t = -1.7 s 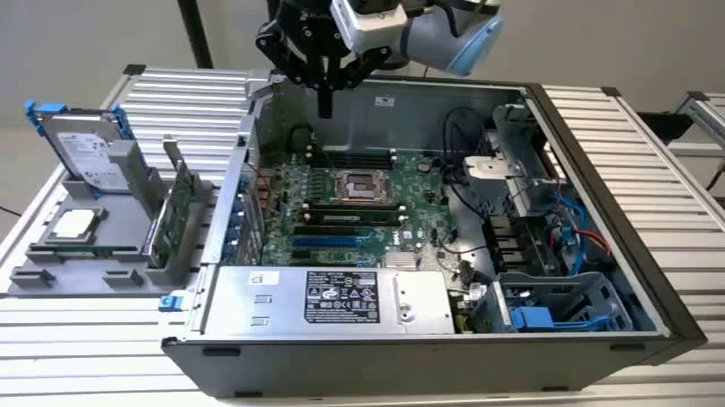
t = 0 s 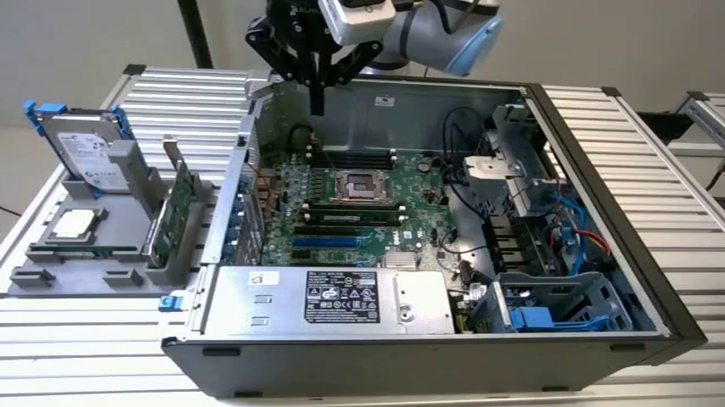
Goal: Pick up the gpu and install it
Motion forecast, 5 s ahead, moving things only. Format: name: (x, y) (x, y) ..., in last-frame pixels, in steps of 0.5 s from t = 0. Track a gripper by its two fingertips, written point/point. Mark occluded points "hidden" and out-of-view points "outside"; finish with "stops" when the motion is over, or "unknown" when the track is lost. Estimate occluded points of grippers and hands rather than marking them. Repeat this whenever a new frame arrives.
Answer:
gripper: (319, 111)/(319, 111) (315, 111)/(315, 111) (311, 111)/(311, 111) (307, 111)/(307, 111) (303, 111)/(303, 111) (300, 110)/(300, 110) (297, 110)/(297, 110) (295, 110)/(295, 110) (293, 110)/(293, 110) stops

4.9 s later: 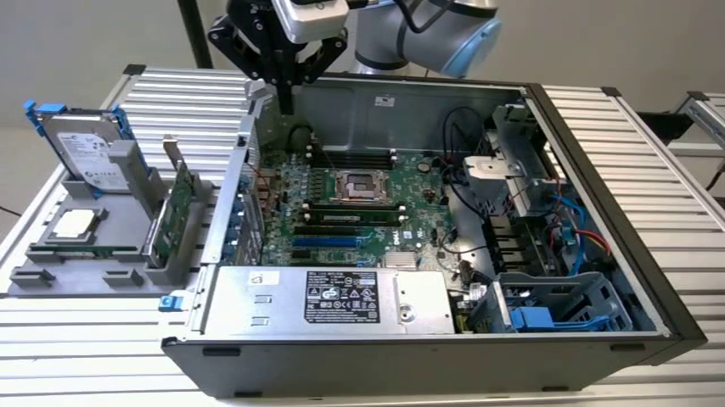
gripper: (289, 110)/(289, 110) (286, 110)/(286, 110) (283, 110)/(283, 110) (280, 110)/(280, 110) (277, 110)/(277, 110) (274, 110)/(274, 110) (271, 110)/(271, 110) (268, 109)/(268, 109) (265, 109)/(265, 109) (261, 109)/(261, 109) (258, 109)/(258, 109)

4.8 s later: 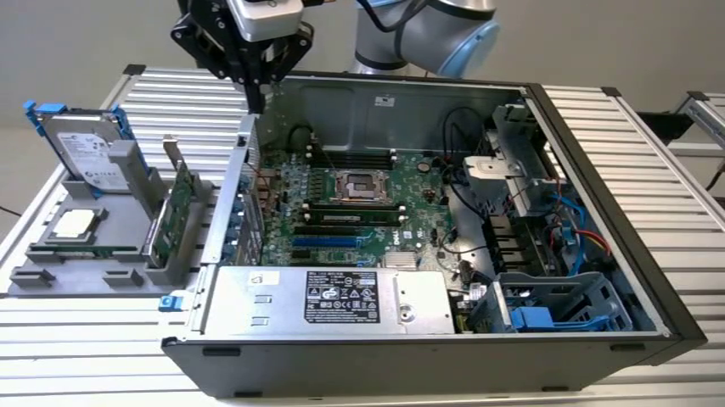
gripper: (259, 109)/(259, 109) (256, 109)/(256, 109) (253, 109)/(253, 109) (250, 109)/(250, 109) (247, 109)/(247, 109) (243, 109)/(243, 109) (239, 109)/(239, 109) (235, 109)/(235, 109) (232, 108)/(232, 108) (228, 108)/(228, 108) (225, 108)/(225, 108)

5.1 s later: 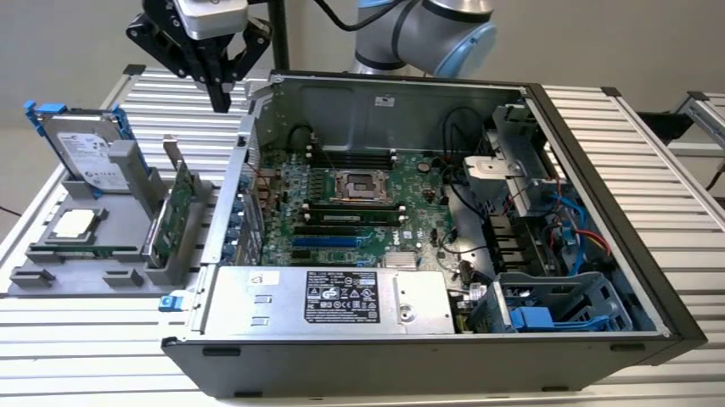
gripper: (224, 108)/(224, 108) (223, 108)/(223, 108) (221, 108)/(221, 108) (219, 108)/(219, 108) (217, 108)/(217, 108) (215, 108)/(215, 108) (214, 108)/(214, 108) (214, 108)/(214, 108) (214, 108)/(214, 108) (212, 108)/(212, 108) (208, 108)/(208, 108)

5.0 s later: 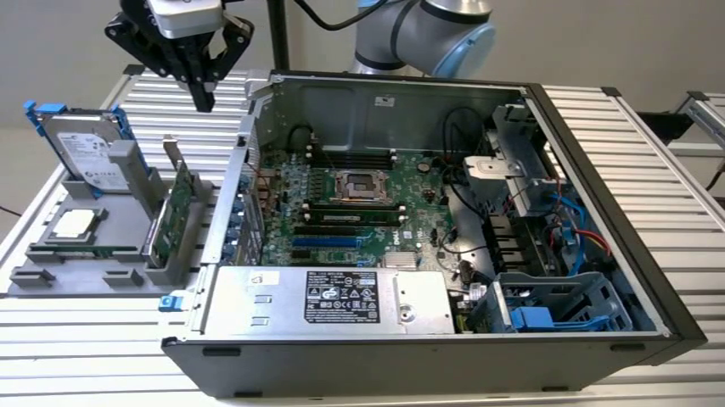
gripper: (208, 108)/(208, 108) (203, 108)/(203, 108) (199, 107)/(199, 107) (194, 107)/(194, 107) (190, 107)/(190, 107) (185, 107)/(185, 107) (181, 107)/(181, 107) (177, 107)/(177, 107) (173, 107)/(173, 107) (169, 107)/(169, 107) (165, 106)/(165, 106)

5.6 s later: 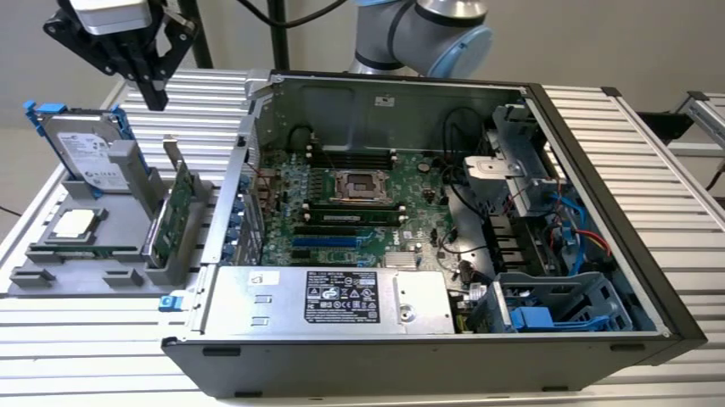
gripper: (161, 106)/(161, 106) (157, 106)/(157, 106) (153, 106)/(153, 106) (149, 106)/(149, 106) (145, 106)/(145, 106) (140, 106)/(140, 106) (136, 106)/(136, 106) (133, 106)/(133, 106) stops

